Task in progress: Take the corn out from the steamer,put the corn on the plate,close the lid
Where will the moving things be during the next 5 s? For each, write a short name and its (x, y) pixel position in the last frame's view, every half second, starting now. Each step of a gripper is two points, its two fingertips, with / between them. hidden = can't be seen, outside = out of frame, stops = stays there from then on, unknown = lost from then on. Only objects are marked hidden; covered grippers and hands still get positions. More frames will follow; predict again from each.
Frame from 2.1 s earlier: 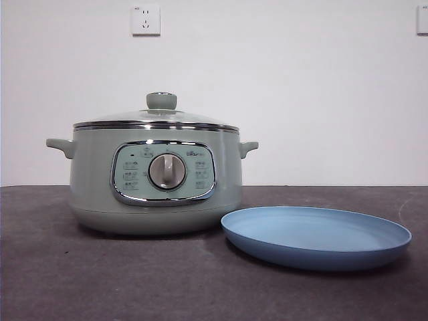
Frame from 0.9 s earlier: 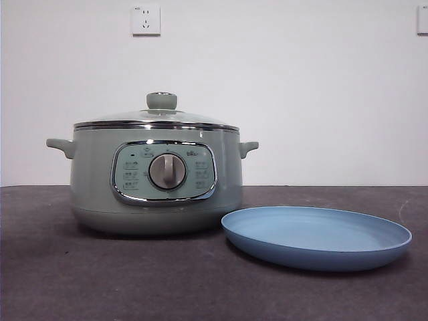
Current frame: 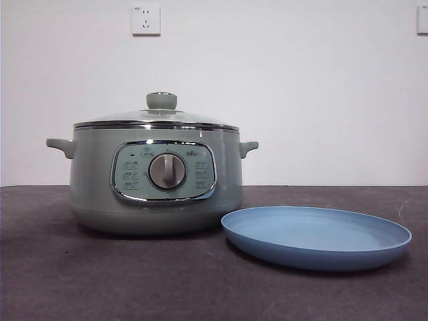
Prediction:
glass lid with green knob: (157, 116) (157, 116) (157, 116) (157, 116) (157, 116) (157, 115) (153, 96) (141, 15) hidden hidden hidden
left gripper: outside outside (137, 46)/(175, 25) (153, 101)/(191, 93) (152, 111)/(185, 109) (159, 109)/(181, 108) (158, 107)/(180, 106) outside outside outside outside
right gripper: outside outside outside outside outside outside outside (348, 0)/(383, 19) (252, 0)/(294, 39) (164, 45)/(213, 74) (130, 157)/(185, 169)

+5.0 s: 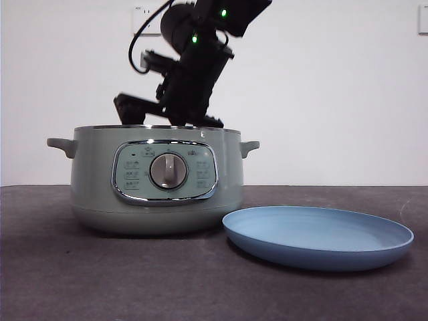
glass lid with green knob: hidden hidden hidden hidden hidden hidden hidden hidden (125, 43) (148, 84) (156, 109)
yellow corn cob: hidden hidden (197, 29) hidden (334, 116) (329, 210) (323, 227) stops
left gripper: outside outside outside outside outside outside outside outside (142, 54)/(169, 51) (148, 72)/(173, 70) (157, 104)/(180, 102)
right gripper: (128, 162)/(184, 173) (150, 174)/(170, 174) (168, 34)/(193, 33) outside (294, 122)/(330, 119) (293, 206)/(328, 206) (286, 209)/(333, 217) (307, 104)/(377, 132) outside outside outside

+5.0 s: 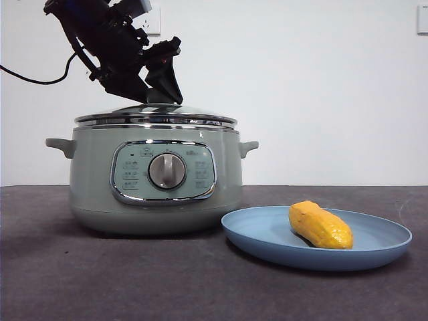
left gripper: (158, 105)/(181, 104) (161, 108)/(183, 106) (163, 109)/(186, 106) (159, 110)/(183, 108) (158, 111)/(181, 109) (151, 108)/(183, 105) (122, 71)/(165, 67) (80, 4)/(124, 0) outside outside outside

